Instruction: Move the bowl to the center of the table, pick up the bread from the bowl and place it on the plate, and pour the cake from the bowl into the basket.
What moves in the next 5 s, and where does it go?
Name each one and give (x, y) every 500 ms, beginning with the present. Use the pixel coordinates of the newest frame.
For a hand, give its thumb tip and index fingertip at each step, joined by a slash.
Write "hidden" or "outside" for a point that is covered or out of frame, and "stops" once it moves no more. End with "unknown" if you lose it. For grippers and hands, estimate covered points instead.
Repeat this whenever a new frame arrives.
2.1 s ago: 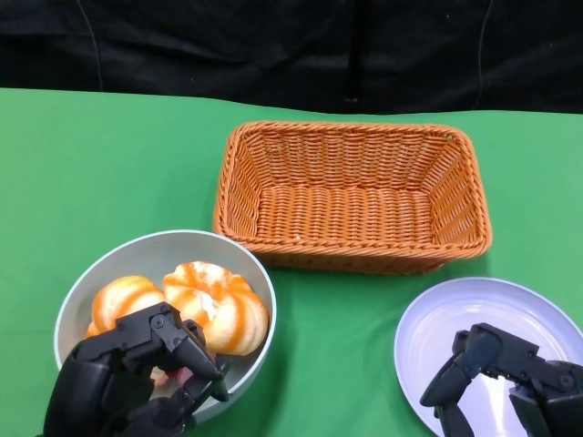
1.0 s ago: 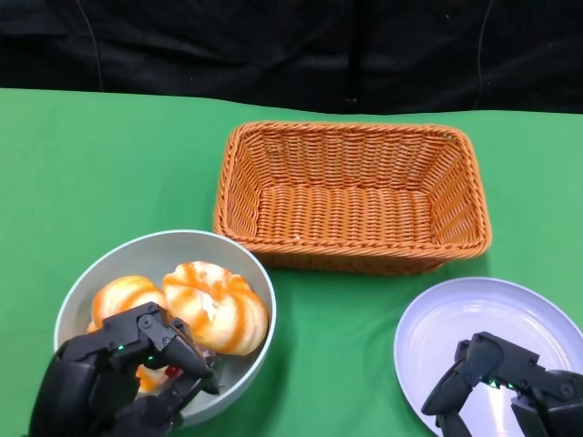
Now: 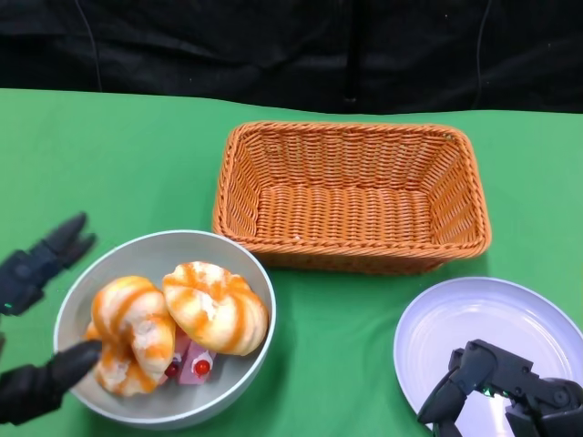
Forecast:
pale blue-grey bowl: (166, 329) (166, 329) (166, 329) (180, 331) (212, 335) (251, 338) (289, 340) (307, 342) (312, 343) (316, 345) (317, 346)
orange-striped ring bread: (216, 308) (216, 308) (216, 308) (228, 312) (260, 319) (299, 326) (338, 332) (355, 334) (359, 332) (364, 327) (371, 318)
orange-striped ring bread: (131, 335) (131, 335) (131, 335) (143, 336) (173, 338) (210, 339) (248, 341) (266, 342) (272, 344) (278, 349) (283, 358)
purple-pink cake slice with cherry: (197, 355) (197, 355) (197, 355) (207, 358) (235, 362) (271, 366) (306, 371) (324, 372) (329, 372) (337, 372) (347, 371)
salmon-pink striped cake slice: (166, 351) (166, 351) (166, 351) (177, 353) (205, 356) (240, 360) (276, 364) (292, 366) (297, 367) (301, 369) (303, 370)
left black robot hand: (101, 345)/(86, 215) (53, 319)/(2, 200) (72, 332)/(35, 260) (97, 312)/(80, 275) (131, 300)/(120, 273) (171, 299)/(159, 274) (211, 297)/(198, 274) (228, 305)/(213, 274) (230, 319)/(210, 273) (229, 329)/(207, 273) (223, 332)/(203, 274)
right black robot hand: (439, 422)/(419, 421) (442, 428)/(420, 425) (442, 432)/(419, 430) (440, 431)/(417, 429) (427, 421)/(405, 397) (405, 405)/(386, 346) (382, 390)/(367, 295) (369, 384)/(350, 279) (362, 385)/(335, 287) (359, 379)/(329, 294) (363, 362)/(338, 300)

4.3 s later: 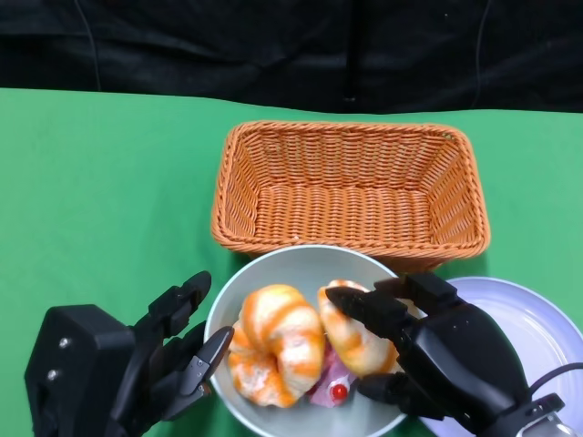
orange-striped ring bread: (361, 331) (368, 322) (376, 312) (423, 296) (476, 301) (491, 330) (493, 341) (494, 352) stops
orange-striped ring bread: (276, 345) (281, 354) (287, 363) stops
purple-pink cake slice with cherry: (332, 372) (343, 371) (354, 370) stops
left black robot hand: (231, 328)/(209, 273) (226, 331)/(205, 274) (220, 334)/(201, 274) (214, 337)/(196, 275) (210, 338)/(193, 276) (210, 338)/(193, 275) (209, 339)/(194, 276) (209, 340)/(194, 277) (209, 341)/(194, 278) (211, 341)/(196, 279) (213, 346)/(199, 284)
right black robot hand: (357, 386)/(325, 291) (361, 369)/(335, 298) (365, 351)/(344, 304) (408, 334)/(387, 295) (460, 338)/(432, 297) (471, 356)/(442, 304) (456, 350)/(442, 267) (442, 344)/(443, 230) (413, 349)/(413, 227) (343, 393)/(322, 259) (311, 395)/(282, 284)

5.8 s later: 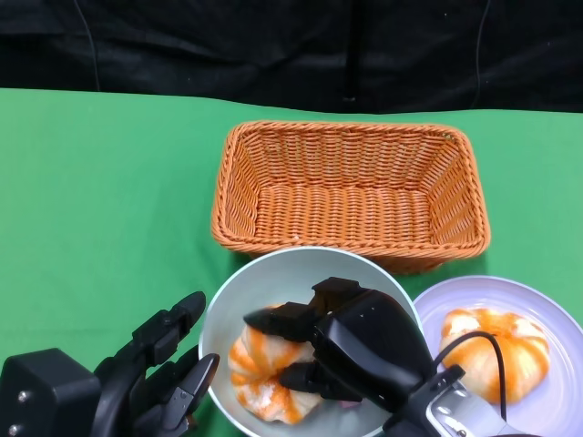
orange-striped ring bread: (282, 363) (295, 354) (317, 334) (387, 305) (479, 289) (503, 320) (502, 339) (503, 308) (505, 273) (492, 271) (492, 271)
left black robot hand: (217, 355)/(203, 293) (216, 355)/(202, 293) (215, 354)/(201, 294) (215, 353)/(201, 293) (214, 352)/(201, 293) (215, 353)/(202, 294) (215, 353)/(203, 294) (218, 358)/(202, 287) (209, 387)/(210, 277) (183, 419)/(236, 299) (187, 412)/(267, 342)
right black robot hand: (278, 378)/(244, 318) (292, 372)/(268, 336) (319, 357)/(297, 320) (392, 322)/(374, 281) (476, 304)/(454, 264) (495, 337)/(466, 294) (496, 359)/(474, 289) (490, 354)/(495, 239) (470, 354)/(495, 219) (447, 349)/(489, 207) (445, 346)/(500, 207)

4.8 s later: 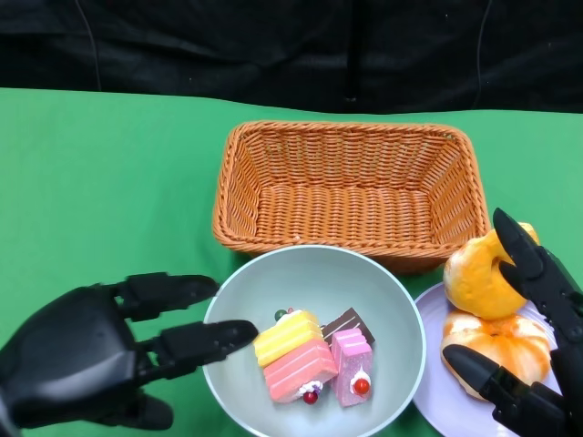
pale blue-grey bowl: (313, 343) (313, 343) (307, 336) (302, 330) (297, 320) (337, 271) (369, 195) (364, 170) (360, 146) (330, 139) (307, 138)
purple-pink cake slice with cherry: (352, 367) (352, 367) (348, 353) (345, 340) (343, 327) (385, 270) (401, 177) hidden hidden hidden hidden
salmon-pink striped cake slice: (300, 371) (300, 371) (297, 365) (295, 358) (292, 349) (339, 301) (369, 198) hidden hidden hidden hidden
yellow striped cake slice: (287, 337) (287, 337) (280, 333) (272, 329) (267, 321) (307, 289) (341, 205) hidden hidden (284, 220) hidden
chocolate striped cake slice: (346, 331) (346, 331) (339, 320) (332, 308) (326, 298) (366, 252) hidden hidden hidden hidden hidden
left black robot hand: (172, 419)/(257, 330) (210, 401)/(282, 359) (218, 406)/(264, 379) (226, 412)/(246, 399) (223, 410)/(242, 392) (271, 371)/(276, 332) (322, 275)/(314, 217) (324, 226)/(310, 182) (327, 177)/(306, 148) (276, 148)/(280, 130) (238, 147)/(259, 127)
right black robot hand: (443, 348)/(496, 208) (449, 342)/(507, 204) (458, 336)/(511, 205) (466, 330)/(516, 206) (461, 331)/(502, 218) (441, 355)/(473, 248) (426, 388)/(447, 286) (425, 389)/(446, 286) (423, 390)/(445, 287) (419, 395)/(439, 295) (417, 395)/(436, 297)

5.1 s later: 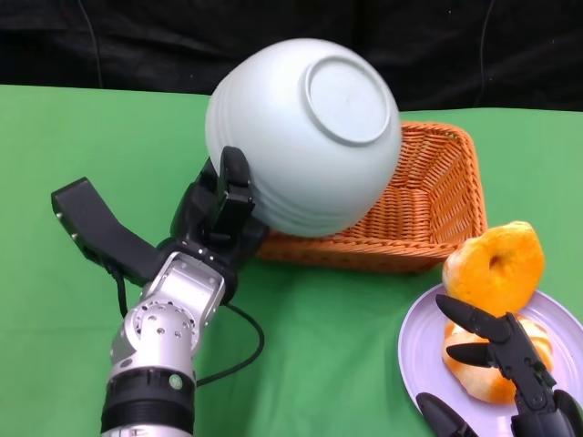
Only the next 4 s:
pale blue-grey bowl: (303, 137) (322, 105) (334, 147) (312, 228) (293, 259) (274, 289) (255, 320) stops
left black robot hand: (231, 147)/(255, 127) (239, 131)/(260, 111) (261, 181)/(269, 132) (261, 288)/(257, 221) (240, 337)/(268, 277) (218, 386)/(279, 333) (196, 435)/(291, 389) (190, 391)/(248, 340) (185, 347)/(205, 290)
right black robot hand: (416, 395)/(435, 297) (416, 396)/(435, 298) (417, 398)/(435, 300) (422, 393)/(442, 295) (424, 390)/(445, 293) (426, 387)/(448, 290) (428, 384)/(451, 288) (434, 380)/(441, 301) (439, 377)/(431, 315)

